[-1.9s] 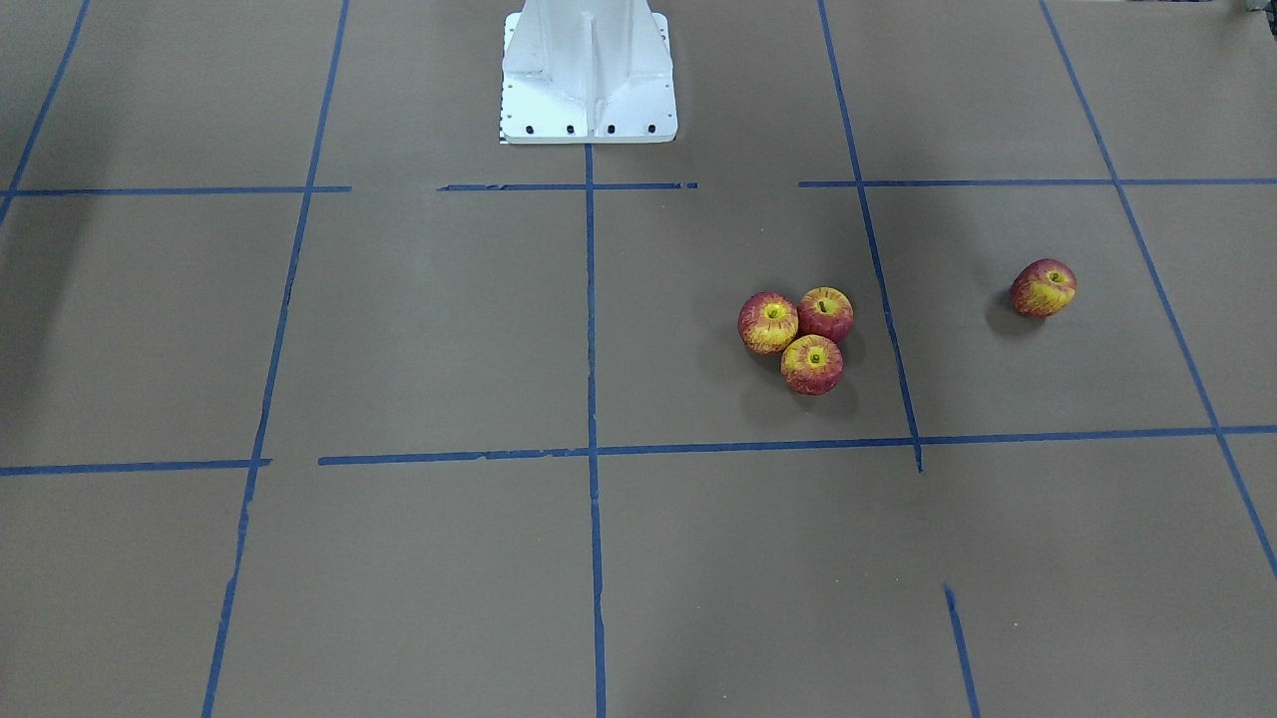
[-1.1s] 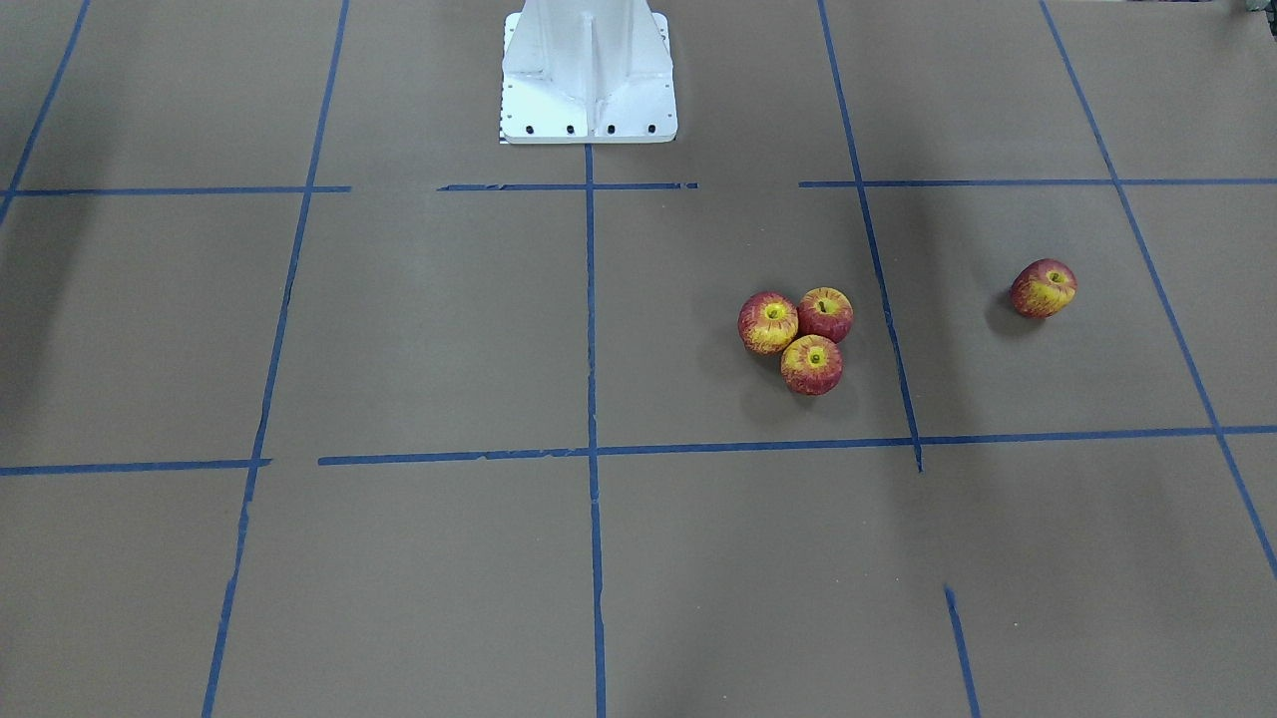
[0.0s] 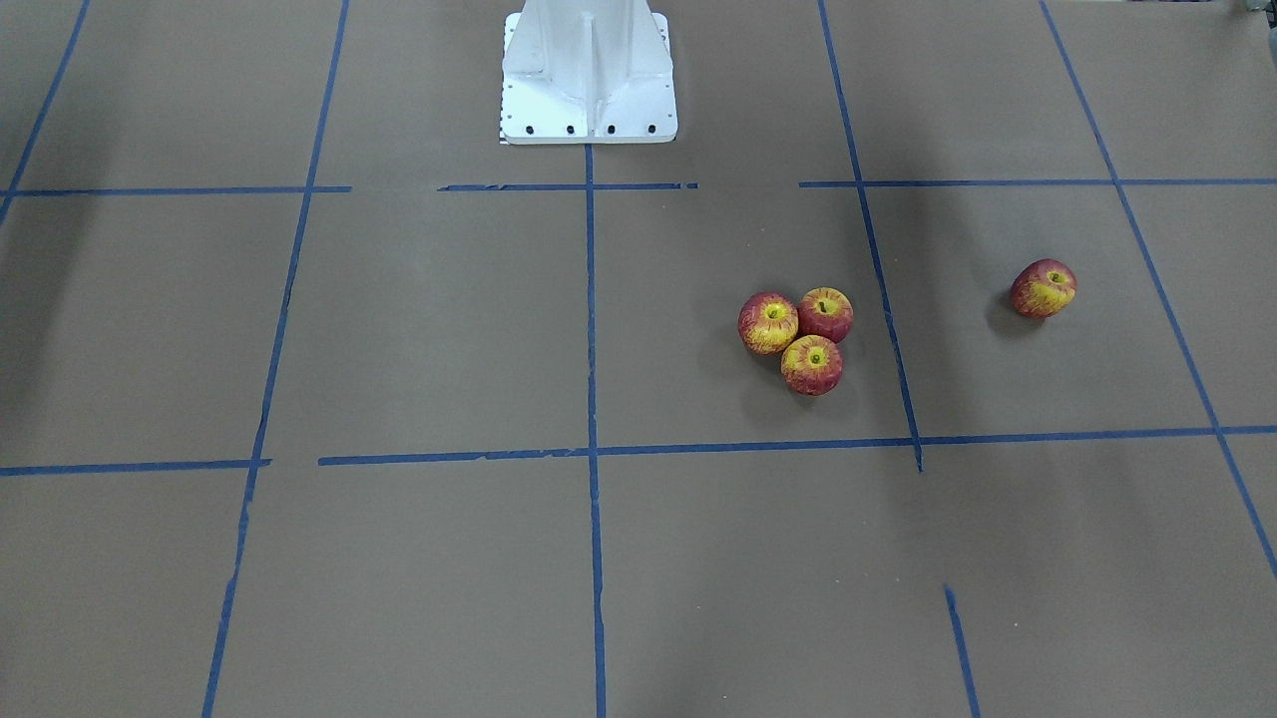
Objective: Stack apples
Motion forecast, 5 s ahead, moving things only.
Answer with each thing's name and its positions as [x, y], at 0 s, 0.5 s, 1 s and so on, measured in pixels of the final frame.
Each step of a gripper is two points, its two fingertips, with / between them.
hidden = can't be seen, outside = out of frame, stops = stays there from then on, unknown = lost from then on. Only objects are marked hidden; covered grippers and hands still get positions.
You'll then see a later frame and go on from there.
red-yellow apple: [1042, 289] [1042, 289] [1042, 289] [1042, 289] [1044, 289] [1046, 289] [1028, 292] [989, 299] [949, 305] [903, 305] [855, 301]
robot's left gripper: outside [1141, 278]/[1081, 275] [1099, 285]/[1039, 286] [1097, 287]/[1037, 289] [1086, 286]/[1026, 287] [1076, 285]/[1017, 286] [1064, 291]/[1019, 291] [1025, 288]/[979, 287] [945, 302]/[896, 314] [868, 289]/[820, 305] [844, 287]/[796, 303]

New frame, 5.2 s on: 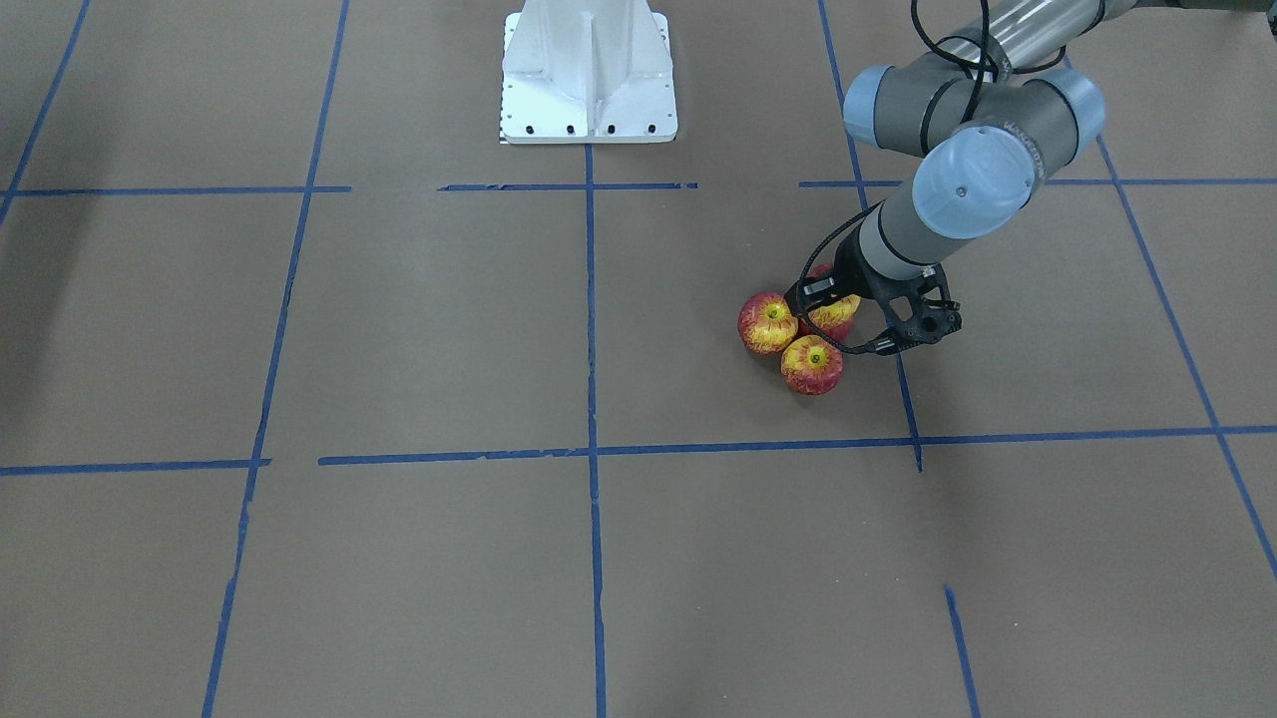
robot's left gripper: [850, 297]/[801, 313] [846, 300]/[797, 316] [839, 301]/[791, 316] [837, 301]/[789, 316] [847, 297]/[784, 317] [885, 276]/[819, 298] [1035, 295]/[961, 308] outside/[1219, 282] outside outside outside

